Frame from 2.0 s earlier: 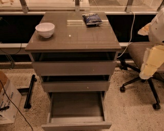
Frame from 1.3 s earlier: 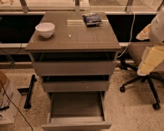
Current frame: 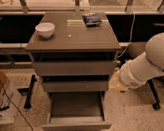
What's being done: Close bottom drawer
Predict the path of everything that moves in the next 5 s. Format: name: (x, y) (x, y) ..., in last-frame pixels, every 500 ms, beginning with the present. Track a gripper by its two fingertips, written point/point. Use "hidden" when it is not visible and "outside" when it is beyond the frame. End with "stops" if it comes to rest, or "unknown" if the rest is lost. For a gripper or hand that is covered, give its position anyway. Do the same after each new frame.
robot gripper with yellow fingers: (109, 84)/(110, 88) (105, 90)/(106, 93) (103, 91)/(104, 95) (102, 98)/(102, 101) (101, 103)/(101, 106) (100, 108)/(101, 110) (99, 112)/(100, 115) (100, 115)/(101, 118) (102, 119)/(102, 122) (103, 123)/(104, 126) (104, 126)/(105, 129)

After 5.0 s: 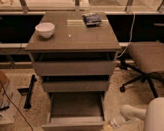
gray bottom drawer: (77, 112) (77, 112) (77, 112) (77, 110) (77, 107) (77, 104) (77, 104) (77, 98) (77, 96) (77, 96) (77, 95)
robot gripper with yellow fingers: (104, 126)/(105, 129) (103, 127)/(105, 130) (103, 128)/(104, 130) (103, 127)/(104, 130) (102, 124)/(102, 127) (101, 122)/(101, 125) (98, 120)/(99, 123) (94, 112)/(95, 115) (92, 109)/(93, 111) (92, 107)/(93, 109) (92, 105)/(92, 108)

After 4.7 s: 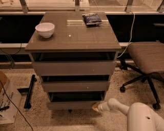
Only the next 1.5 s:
gray bottom drawer: (77, 96) (77, 94) (77, 93) (77, 92)
robot gripper with yellow fingers: (92, 106)/(93, 109) (93, 104)/(92, 108) (93, 101)/(91, 108) (93, 99)/(90, 108)

